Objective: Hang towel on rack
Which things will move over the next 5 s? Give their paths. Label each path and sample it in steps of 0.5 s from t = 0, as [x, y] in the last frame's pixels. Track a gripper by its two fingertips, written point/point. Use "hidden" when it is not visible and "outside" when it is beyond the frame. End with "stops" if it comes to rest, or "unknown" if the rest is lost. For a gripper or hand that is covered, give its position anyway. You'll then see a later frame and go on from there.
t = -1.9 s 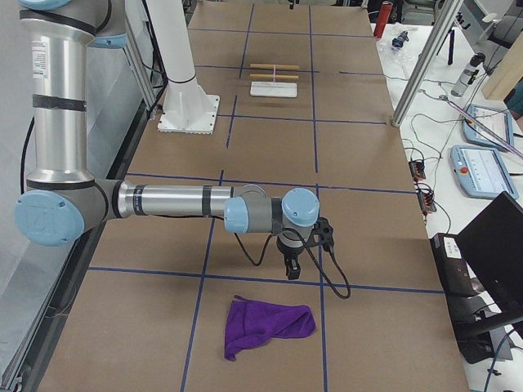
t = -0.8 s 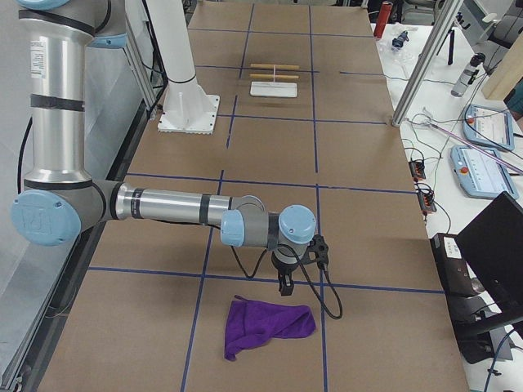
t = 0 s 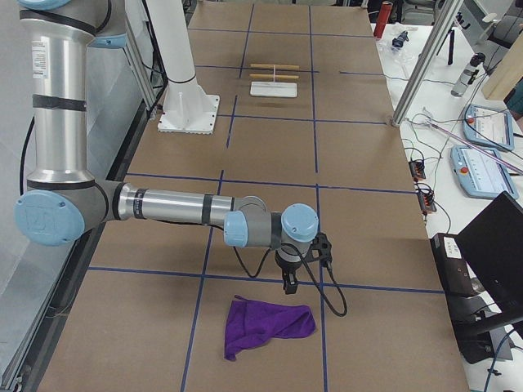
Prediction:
purple towel: [264, 325] [264, 325] [264, 325] [264, 325] [264, 325] [269, 323] [285, 314] [295, 254] [298, 191] [295, 129] [287, 107]
robot's left gripper: [296, 2]/[292, 7] [296, 2]/[292, 7] [297, 2]/[292, 7] [297, 2]/[292, 7] [297, 2]/[292, 7] [297, 2]/[292, 7] [297, 2]/[292, 7] [298, 1]/[293, 7] outside/[302, 3] outside [310, 4]/[311, 5]
robot's right gripper: [283, 259]/[288, 287] [296, 274]/[301, 300] [293, 291]/[297, 314] [294, 299]/[297, 319] [292, 303]/[295, 321] [296, 310]/[297, 315] [311, 299]/[311, 300] [309, 249]/[309, 250] [302, 169]/[302, 170] [300, 105]/[300, 105] [291, 74]/[291, 75]

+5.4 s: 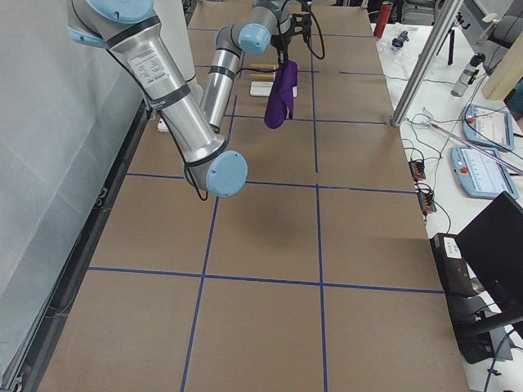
purple towel: [281, 94] [272, 84] [270, 81] [268, 79] [268, 79] [267, 80] [267, 80] [267, 81] [269, 81] [274, 83] [275, 83]
robot's left gripper: [301, 16]/[305, 17] [285, 36]/[292, 37] [282, 47]/[290, 49] [278, 51]/[286, 53] [275, 56]/[279, 58] [276, 58]/[276, 58] [276, 58]/[276, 58] [275, 57]/[276, 57] [275, 55]/[275, 55] [278, 58]/[278, 58] [279, 56]/[279, 56]
robot's right gripper: [284, 64]/[284, 64] [276, 55]/[276, 56] [273, 54]/[273, 54] [270, 51]/[270, 52] [270, 51]/[270, 51] [269, 51]/[269, 51] [270, 50]/[270, 52] [270, 48]/[274, 62] [273, 64]/[277, 82] [277, 78]/[280, 96] [277, 80]/[280, 98]

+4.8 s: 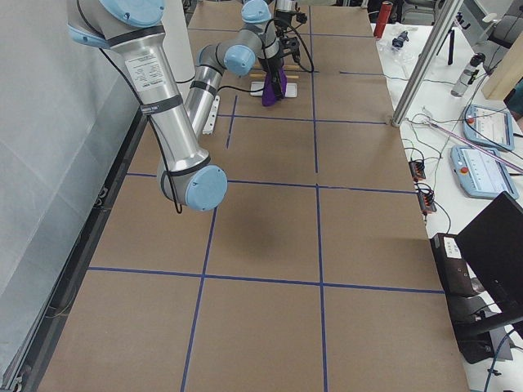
robot's left gripper: [278, 58]/[278, 58] [282, 52]/[282, 52] [283, 53]/[283, 53] [285, 55]/[285, 56] [287, 52]/[290, 58] [294, 43]/[295, 50] [305, 21]/[302, 29] outside/[301, 5] outside outside outside/[291, 0]
robot's right gripper: [277, 80]/[280, 98] [278, 80]/[280, 98] [278, 81]/[281, 99] [278, 81]/[281, 99] [279, 81]/[282, 98] [287, 101]/[289, 118] [298, 152]/[303, 170] [306, 214]/[314, 239] [288, 248]/[292, 278] [283, 248]/[286, 277] [280, 237]/[282, 266]

